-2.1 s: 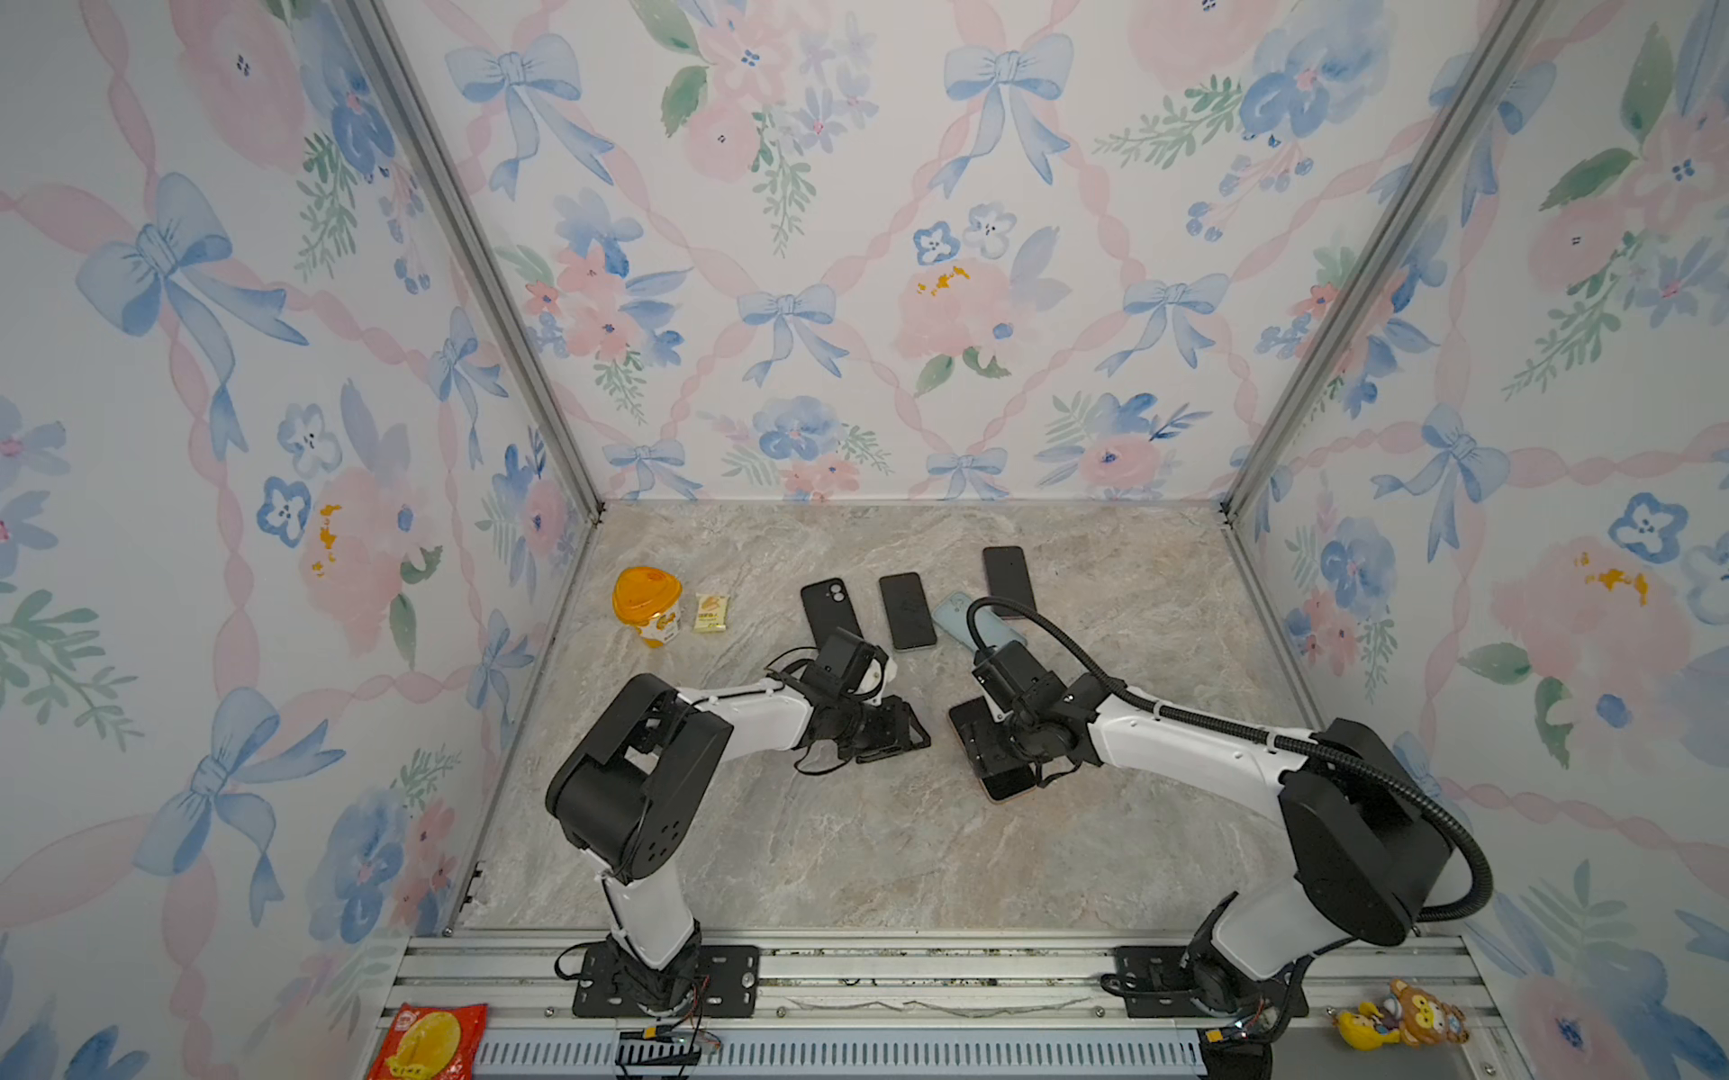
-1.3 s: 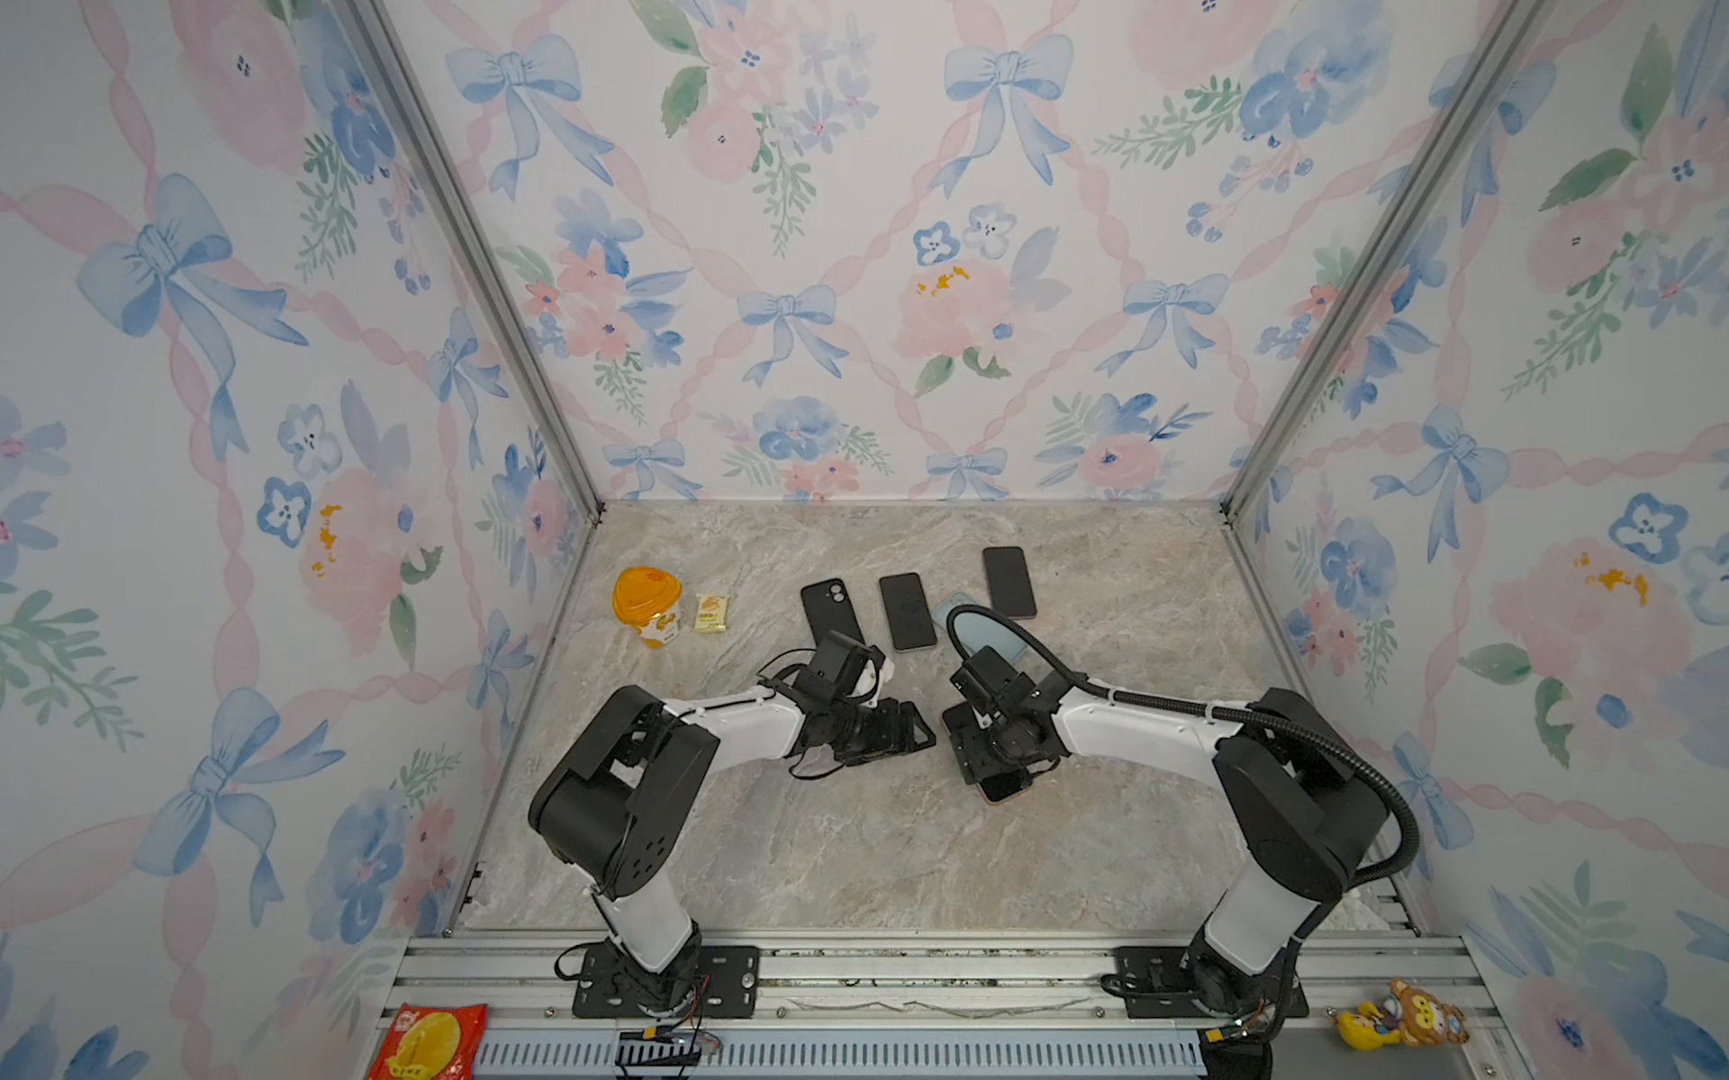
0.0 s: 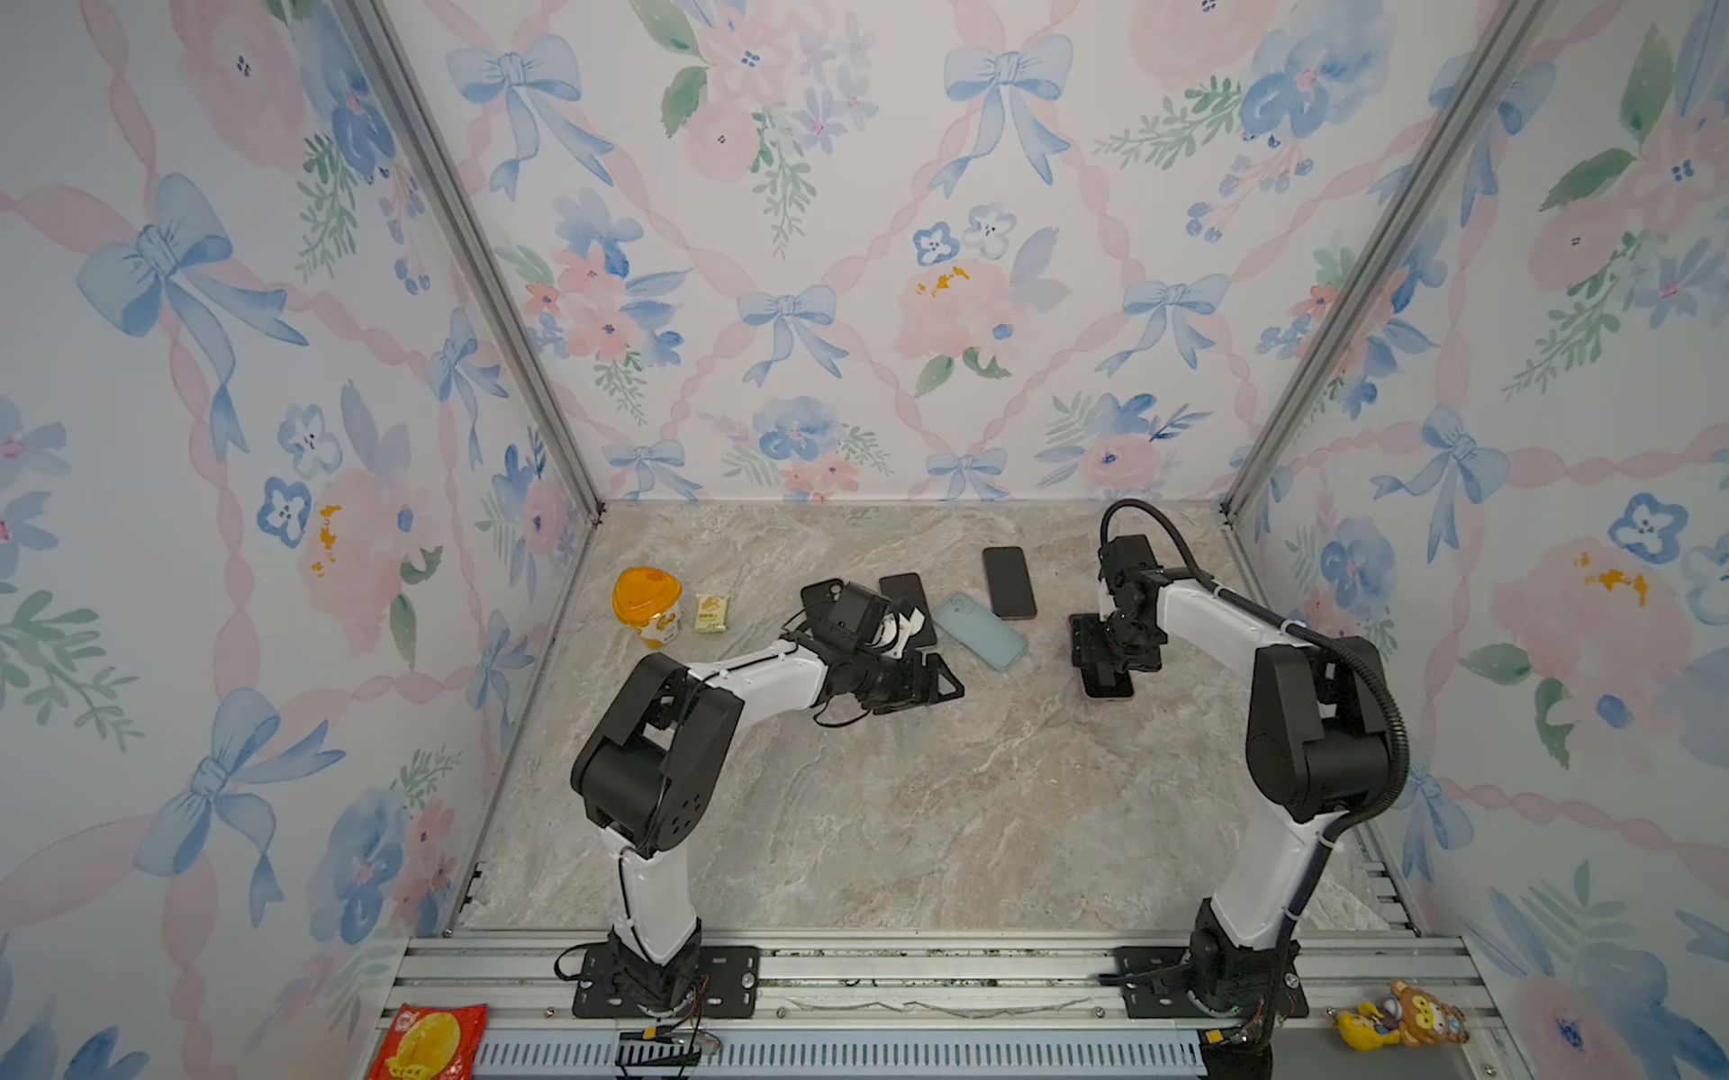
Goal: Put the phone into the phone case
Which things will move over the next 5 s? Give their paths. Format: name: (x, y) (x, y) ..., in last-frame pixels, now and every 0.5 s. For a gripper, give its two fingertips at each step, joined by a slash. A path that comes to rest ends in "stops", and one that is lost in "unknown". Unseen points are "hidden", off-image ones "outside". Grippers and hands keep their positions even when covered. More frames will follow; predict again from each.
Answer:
black phone: (1008, 580) (1008, 580) (1008, 580) (1008, 580) (1008, 580) (1008, 580) (1008, 583) (1008, 588) (1008, 593) (1004, 617) (1004, 645)
light blue phone case: (981, 629) (981, 629) (981, 629) (981, 629) (981, 629) (981, 629) (980, 630) (978, 633) (976, 637) (968, 650) (967, 671)
robot's left gripper: (924, 700)/(962, 692) (926, 701)/(963, 693) (926, 701)/(963, 693) (923, 705)/(959, 697) (920, 699)/(958, 690) (920, 665)/(959, 655) (928, 657)/(966, 646) (926, 659)/(963, 647) (917, 673)/(955, 661) (929, 677)/(962, 667) (950, 691)/(980, 683)
robot's right gripper: (1078, 659)/(1124, 662) (1089, 665)/(1135, 669) (1085, 665)/(1137, 669) (1084, 663)/(1137, 667) (1025, 642)/(1077, 640) (997, 614)/(1046, 611) (986, 577)/(1033, 576) (990, 592)/(1032, 591) (990, 601)/(1029, 597) (989, 632)/(1028, 625) (988, 657)/(1028, 648)

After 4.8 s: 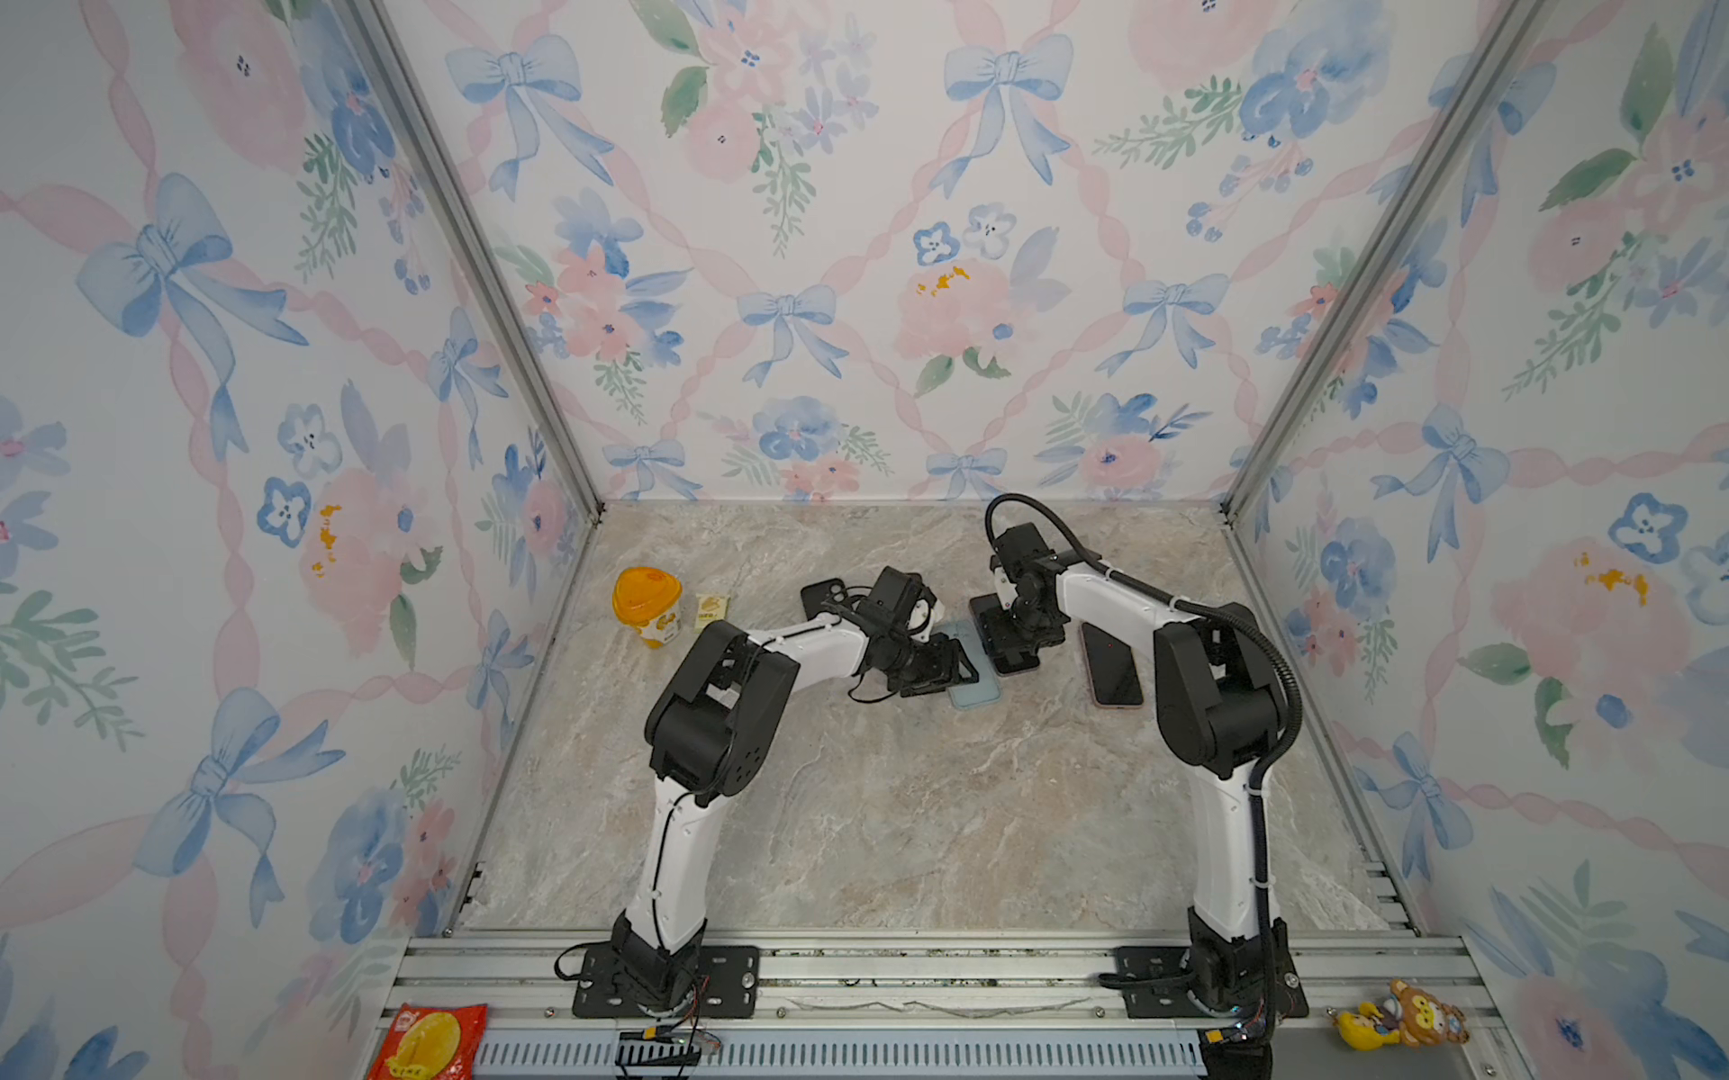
black phone: (1002, 634) (1008, 661) (1002, 697) (1005, 718) (1016, 705) (1014, 703) (1012, 701) (1010, 699) (1006, 688) (1001, 678) (997, 667)
light blue phone case: (964, 661) (970, 686) (965, 725) (954, 745) stops
robot's left gripper: (947, 685)/(978, 677) (953, 713)/(985, 707) (946, 766)/(981, 763) (939, 745)/(972, 739) (958, 671)/(984, 661) (966, 670)/(986, 662) (983, 672)/(995, 666) (986, 673)/(992, 669) (988, 671)/(992, 669) (985, 665)/(987, 664) (968, 643)/(969, 641)
robot's right gripper: (986, 649)/(1026, 641) (990, 679)/(1031, 670) (985, 727)/(1027, 715) (992, 737)/(1034, 725) (1000, 723)/(1041, 714) (996, 719)/(1036, 712) (991, 718)/(1031, 711) (991, 718)/(1030, 711) (989, 716)/(1033, 709) (1014, 687)/(1050, 713) (1033, 685)/(1042, 718)

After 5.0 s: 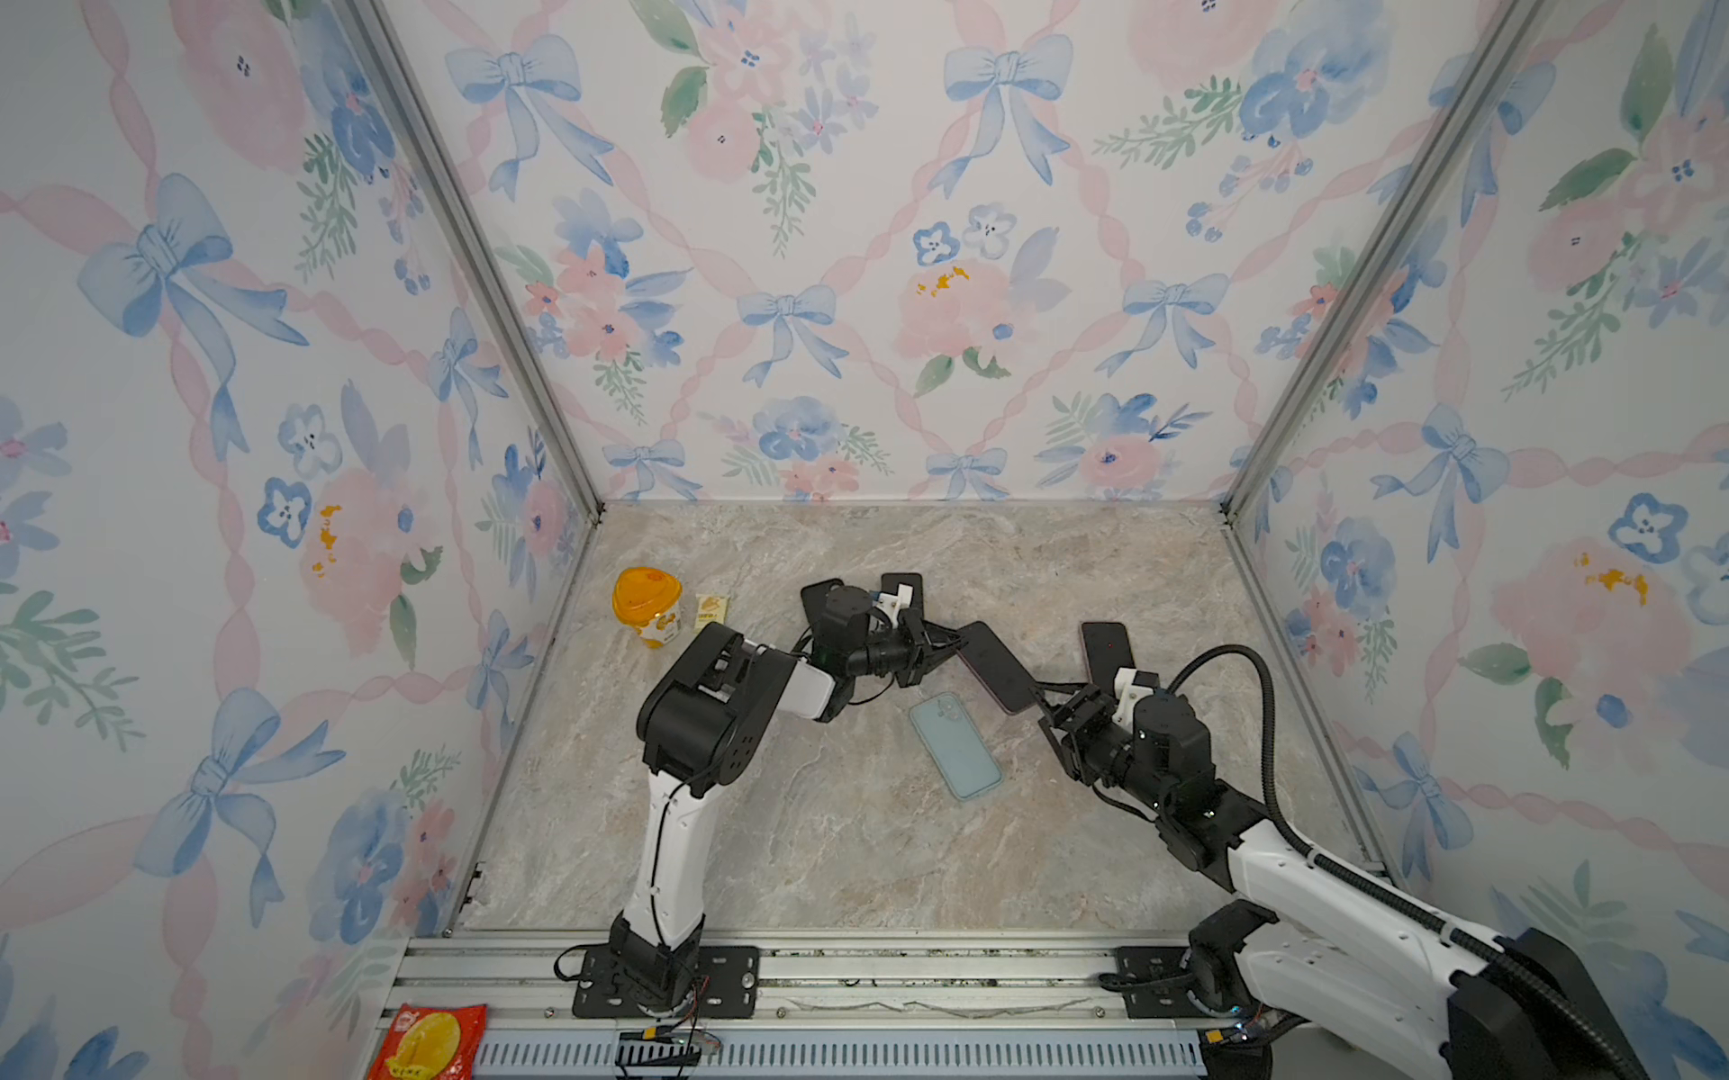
black phone: (997, 667) (1001, 650) (1000, 648) (1001, 653) (1008, 674) (1018, 697) (1022, 703) (1019, 705) (994, 709) (969, 712) (954, 742)
light blue phone case: (954, 745) (954, 745) (954, 745) (954, 745) (954, 745) (954, 745) (954, 745) (951, 747) (940, 753) (929, 760) (916, 772)
robot's left gripper: (968, 643)/(969, 641) (968, 628)/(969, 626) (968, 628)/(968, 625) (965, 635)/(967, 626) (926, 635)/(939, 623) (914, 670)/(939, 674) (922, 687)/(949, 700) (928, 696)/(940, 702) (919, 708)/(922, 709) (882, 734)/(884, 734) (862, 764)/(867, 764)
robot's right gripper: (1033, 685)/(1042, 718) (1037, 677)/(1039, 698) (1031, 676)/(1032, 686) (1031, 673)/(1031, 676) (1048, 692)/(1048, 695) (1051, 714)/(1052, 717) (1057, 714)/(1058, 717) (1059, 716)/(1061, 718) (1056, 725)/(1058, 728) (1015, 710)/(1016, 712) (997, 739)/(998, 740)

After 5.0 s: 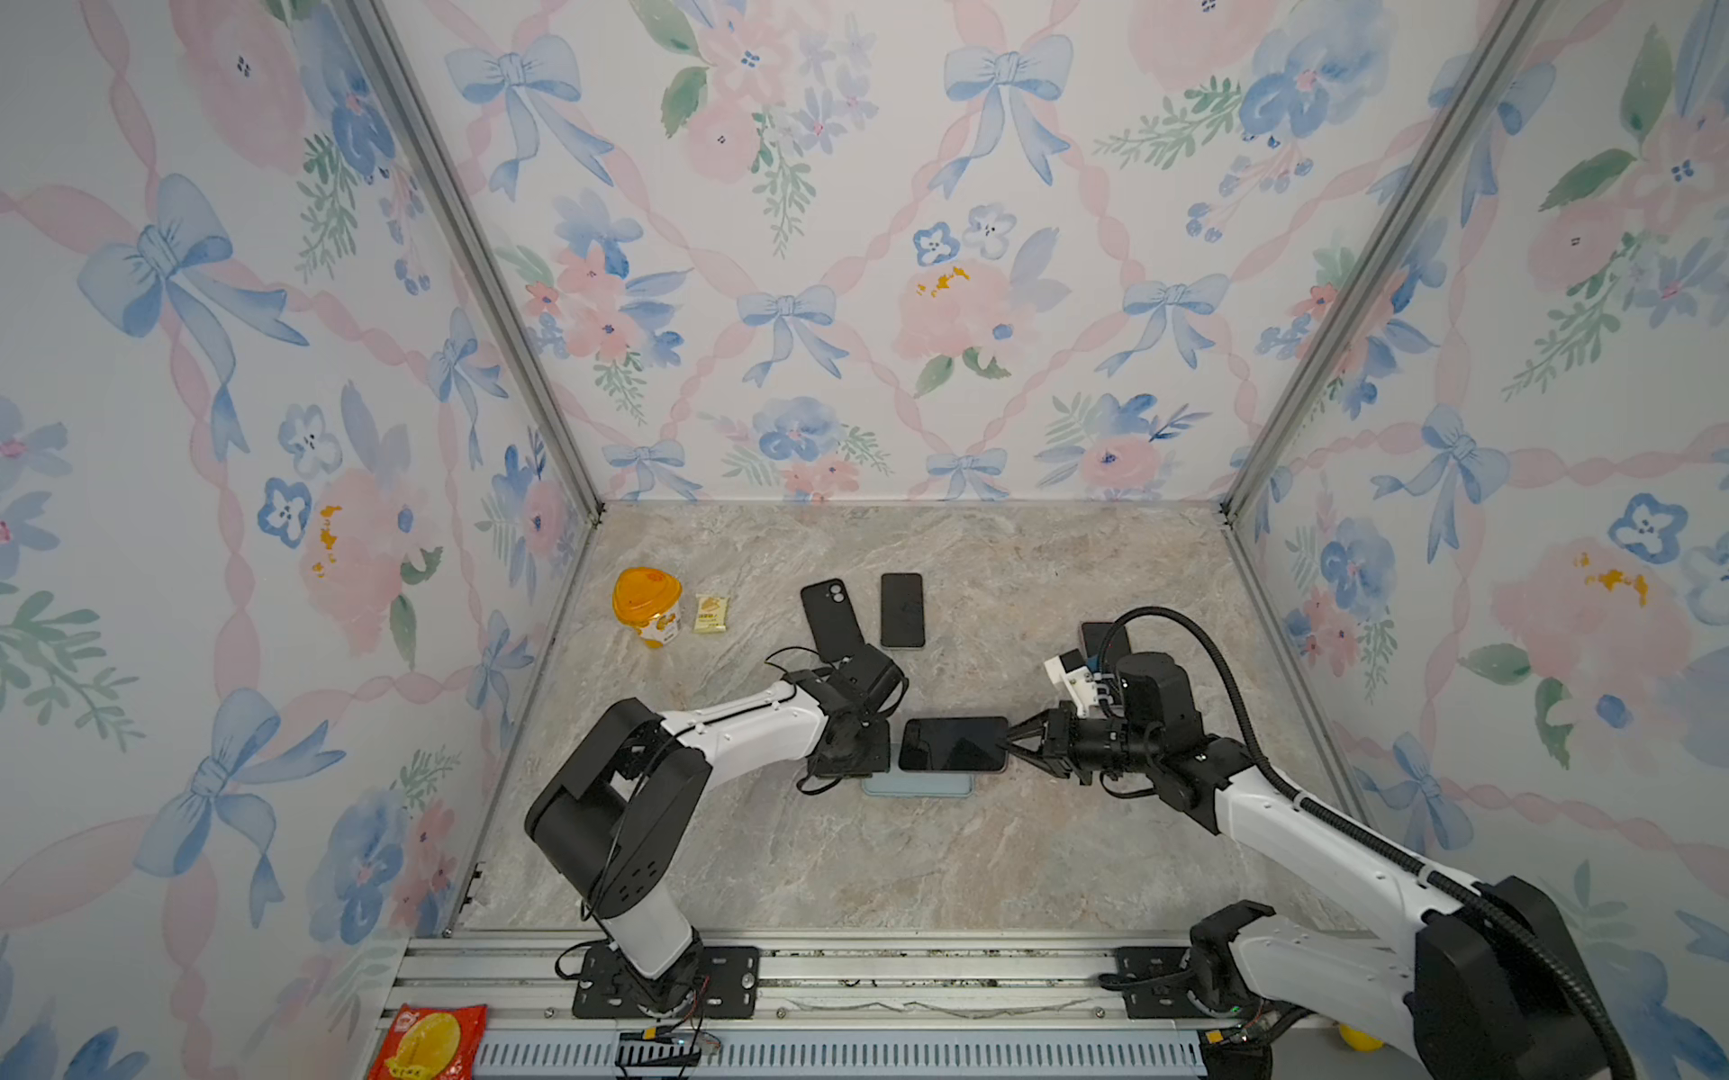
black phone: (954, 742) (946, 759) (937, 756) (931, 752) (928, 751) (921, 753) (914, 756) (914, 757) (918, 761) stops
robot's left gripper: (862, 764)/(867, 764) (862, 756)/(880, 754) (854, 742)/(884, 733) (849, 760)/(879, 749) (853, 768)/(882, 757) stops
robot's right gripper: (997, 739)/(998, 740) (989, 748)/(991, 750) (978, 743)/(980, 745) (968, 740)/(970, 741) (966, 740)/(968, 742) (958, 744)/(960, 745) (955, 748)/(957, 750) (954, 751)/(956, 753) (954, 753)/(957, 754) (949, 764)/(964, 770) (961, 753)/(984, 759)

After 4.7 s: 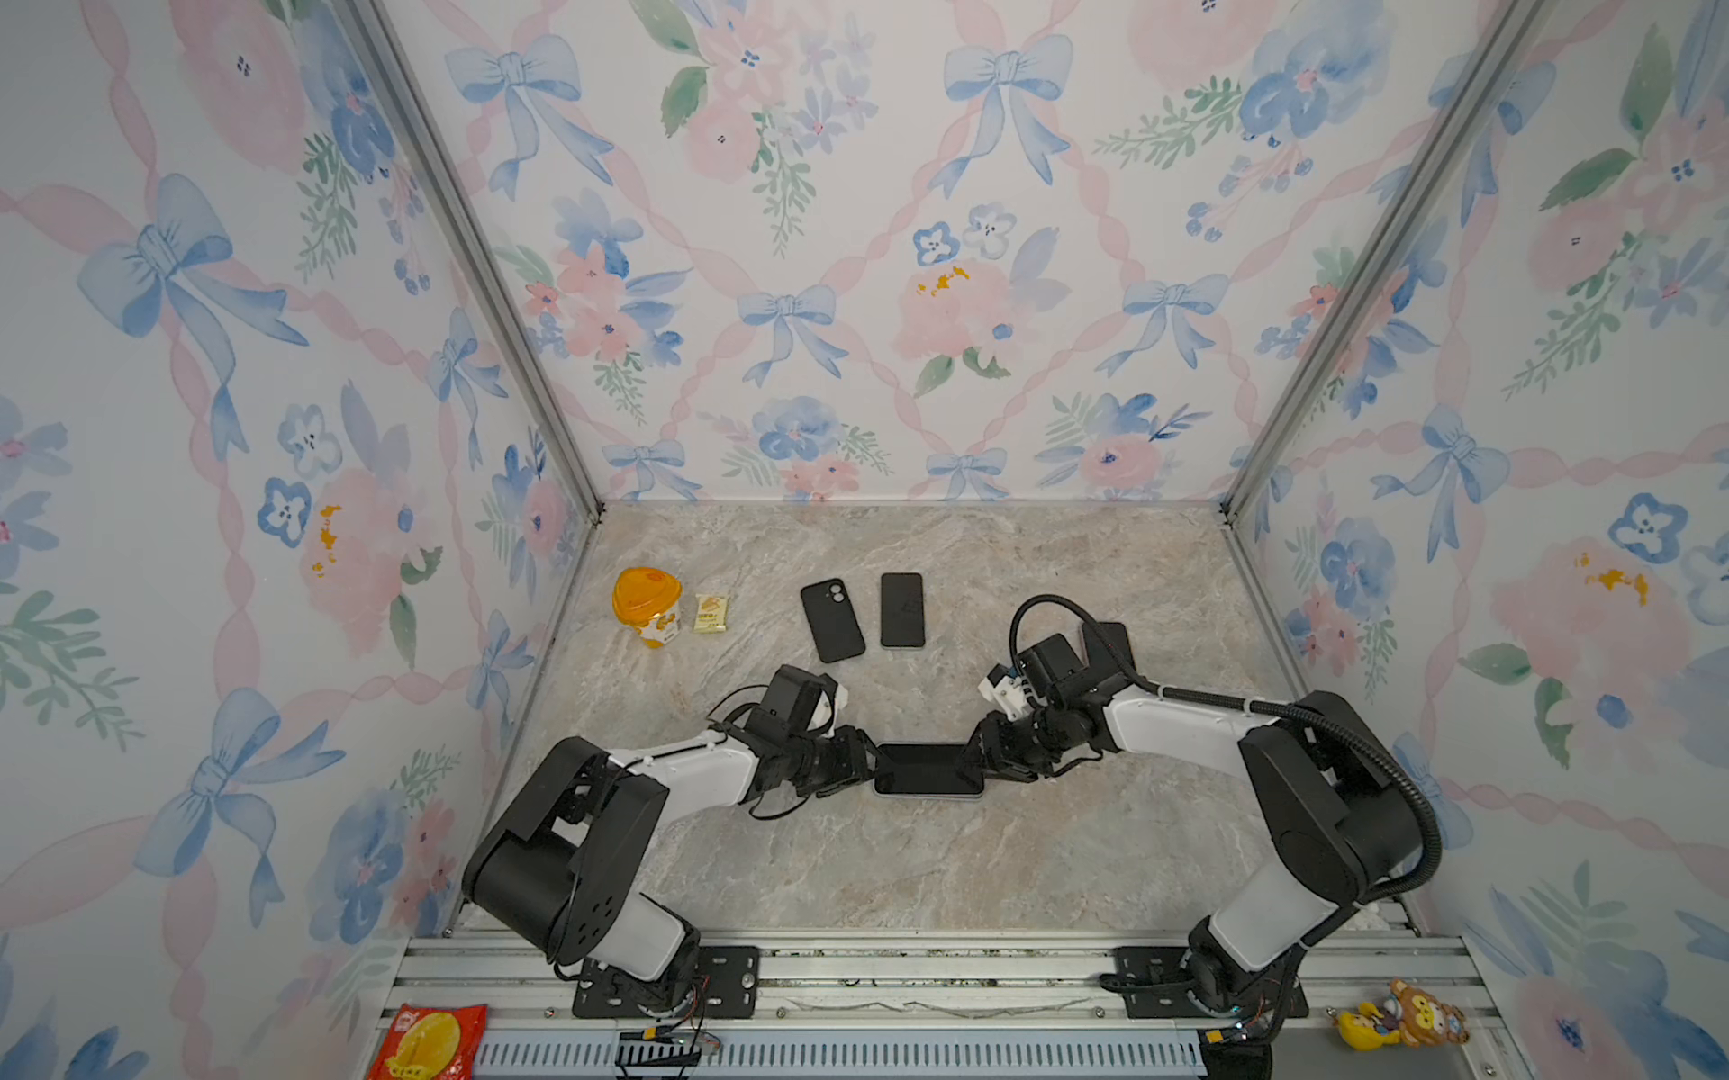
robot's left gripper: (865, 775)/(889, 766) (864, 776)/(886, 770) (862, 761)/(878, 758) (871, 760)/(884, 758) (876, 762)/(886, 761) (873, 772)/(889, 770) (874, 772)/(887, 770) (874, 766)/(891, 763) (863, 807)/(895, 802) (894, 828)/(926, 823) (898, 811)/(927, 804)
robot's right gripper: (956, 766)/(975, 772) (968, 754)/(992, 756) (973, 764)/(998, 763) (970, 767)/(994, 766) (968, 776)/(984, 775) (973, 774)/(980, 774) (972, 775)/(978, 775) (972, 781)/(984, 780) (954, 763)/(988, 748) (932, 755)/(967, 738) (929, 755)/(962, 741)

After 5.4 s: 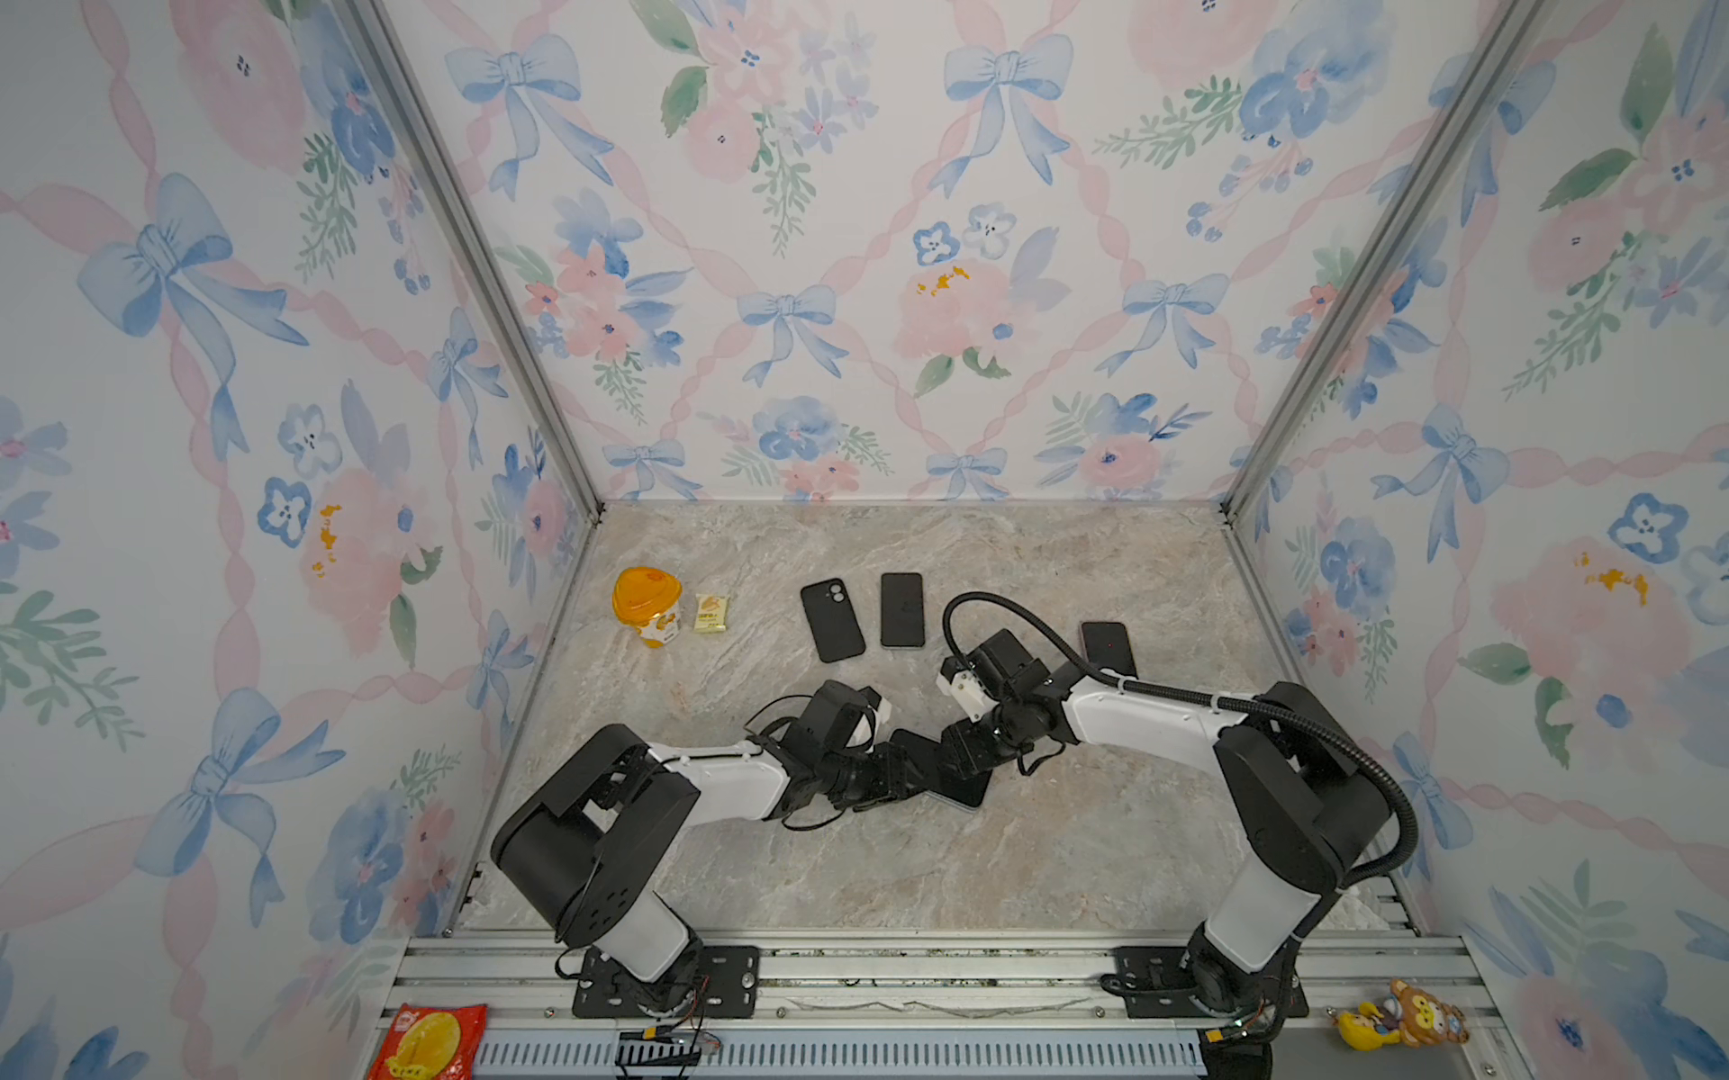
robot's left gripper: (903, 791)/(928, 784) (928, 755)/(950, 750) (938, 741)/(959, 737) (917, 768)/(941, 763) (924, 791)/(945, 788) (923, 794)/(944, 791) (926, 788)/(947, 785) (933, 794)/(949, 792) stops
robot's right gripper: (940, 765)/(969, 753) (957, 773)/(986, 768) (957, 767)/(996, 771) (979, 767)/(1018, 775) (974, 782)/(1011, 791) (969, 776)/(1006, 785) (967, 776)/(1004, 784) (966, 777)/(1001, 785) stops

